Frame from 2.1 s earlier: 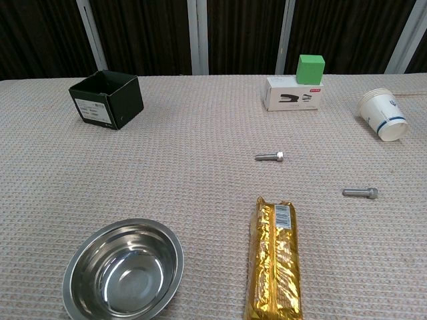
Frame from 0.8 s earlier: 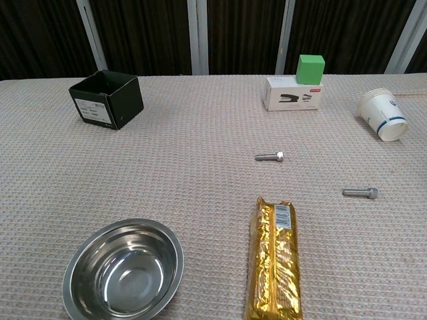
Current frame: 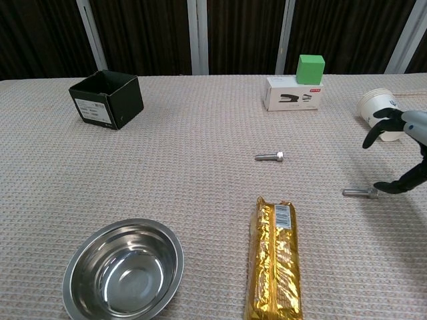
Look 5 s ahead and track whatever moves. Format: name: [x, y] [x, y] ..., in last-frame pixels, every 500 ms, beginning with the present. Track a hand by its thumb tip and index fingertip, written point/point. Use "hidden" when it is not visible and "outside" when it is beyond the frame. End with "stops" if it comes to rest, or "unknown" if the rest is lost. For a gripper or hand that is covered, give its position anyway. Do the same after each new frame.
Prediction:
silver socket-head bolt: [361, 193] [361, 193] [361, 193] [361, 193] [361, 193] [362, 193] [365, 191] [367, 182] [371, 176] [378, 171] [385, 169]
right robot hand: [375, 185]/[365, 147] [359, 193]/[353, 166] [344, 197]/[340, 178] [346, 195]/[346, 181] [346, 195]/[347, 186] [346, 196]/[347, 188] [349, 193]/[350, 184] [359, 180]/[359, 172] [372, 172]/[374, 164] [379, 167]/[381, 159] [387, 164]/[388, 157]

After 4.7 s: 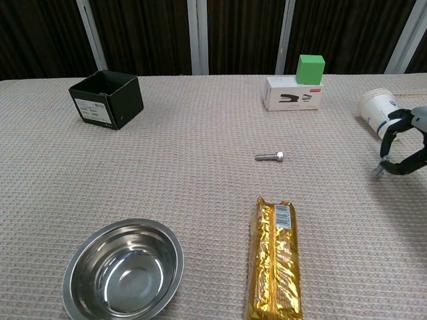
silver socket-head bolt: [381, 167] [388, 170] [392, 171] [393, 172] [393, 173] hidden hidden hidden [393, 173] stops
right robot hand: [382, 163]/[384, 156] [390, 165]/[391, 158] [394, 166]/[395, 159] [393, 167]/[390, 158] [363, 139]/[354, 117] [299, 140]/[295, 118] [280, 154]/[278, 132] [271, 161]/[270, 142] [264, 165]/[263, 149] [262, 165]/[262, 153] [261, 166]/[260, 155]

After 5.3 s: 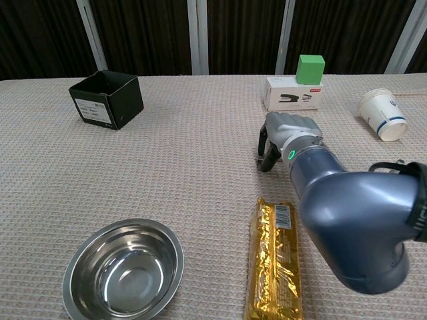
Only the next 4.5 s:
silver socket-head bolt: [270, 158] [270, 158] [270, 155] [270, 147] [275, 147] stops
right robot hand: [262, 166]/[261, 155] [263, 165]/[262, 155] [263, 162]/[263, 152] [266, 150]/[269, 140] [272, 147]/[274, 138] [274, 146]/[276, 136] [275, 134]/[275, 121] [327, 91]/[328, 66] [403, 55]/[405, 13] outside

